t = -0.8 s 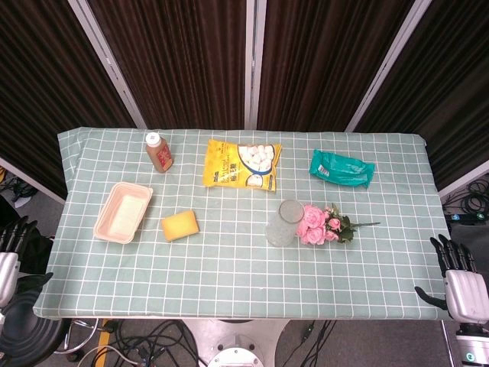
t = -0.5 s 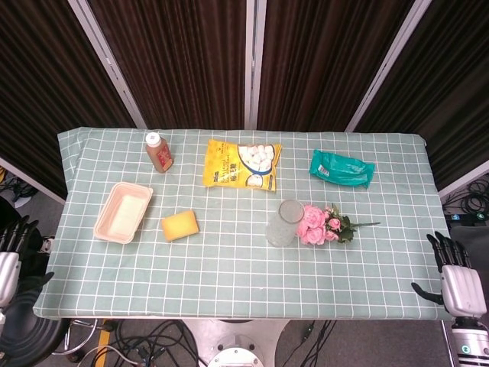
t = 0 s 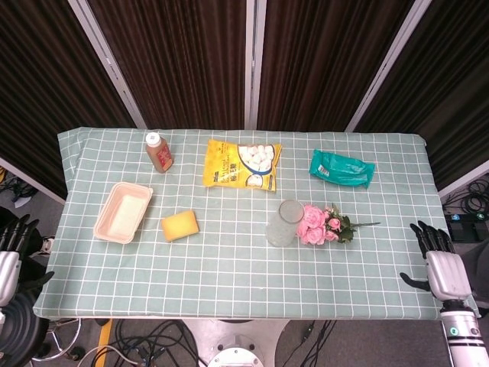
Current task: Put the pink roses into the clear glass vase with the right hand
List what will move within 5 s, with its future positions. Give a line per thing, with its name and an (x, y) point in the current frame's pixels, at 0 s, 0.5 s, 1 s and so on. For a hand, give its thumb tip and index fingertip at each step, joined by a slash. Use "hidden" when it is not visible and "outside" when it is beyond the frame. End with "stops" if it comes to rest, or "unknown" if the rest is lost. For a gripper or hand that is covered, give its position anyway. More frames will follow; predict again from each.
pink rose bouquet: (330, 225) (330, 225) (330, 225) (330, 225) (341, 217) (370, 182) (336, 161) (313, 174) (301, 189) (288, 196) (288, 196)
right robot hand: (400, 274)/(410, 224) (362, 249)/(361, 200) (331, 244)/(325, 197) (325, 239)/(313, 201) (341, 229)/(336, 197) (377, 203)/(384, 148) (351, 193)/(345, 127) (324, 201)/(315, 142) (312, 211)/(303, 156) (296, 219)/(297, 158) (304, 216)/(313, 149)

